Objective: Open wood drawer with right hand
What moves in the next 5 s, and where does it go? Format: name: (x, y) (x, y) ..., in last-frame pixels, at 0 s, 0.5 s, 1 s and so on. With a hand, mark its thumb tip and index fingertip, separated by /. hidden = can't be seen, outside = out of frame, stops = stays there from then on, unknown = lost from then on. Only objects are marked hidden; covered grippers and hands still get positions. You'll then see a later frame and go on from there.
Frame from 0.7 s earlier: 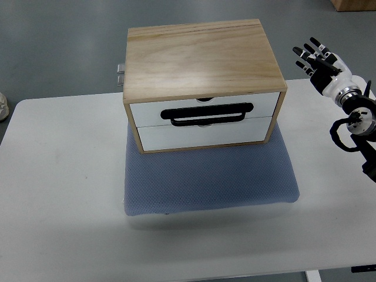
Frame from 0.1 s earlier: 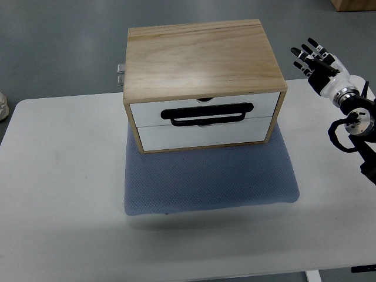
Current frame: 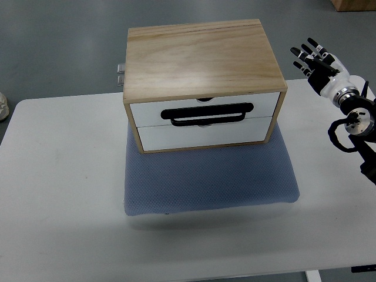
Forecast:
black and white robot hand: (292, 49)/(308, 39) (290, 49)/(307, 38) (292, 47)/(309, 37) (295, 46)/(312, 35) (312, 20)/(332, 4) (287, 11)/(290, 0) (254, 44)/(233, 18) (232, 107)/(195, 67) (226, 137)/(189, 101) (222, 142)/(189, 107) (220, 146)/(188, 112)

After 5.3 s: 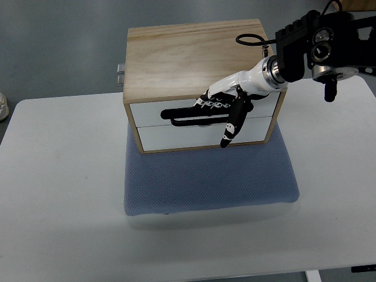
white-fronted wooden drawer with black handle: (205, 110) (205, 110) (207, 117) (208, 125) (209, 130) stops
black and white robot hand: (223, 146)/(192, 114) (224, 149)/(196, 117) (232, 161)/(196, 131) (239, 176)/(197, 150) (244, 188)/(197, 160) (246, 188)/(198, 161) (242, 182)/(194, 153) (228, 129)/(183, 103) (219, 6)/(188, 0) outside (311, 0)/(331, 0)

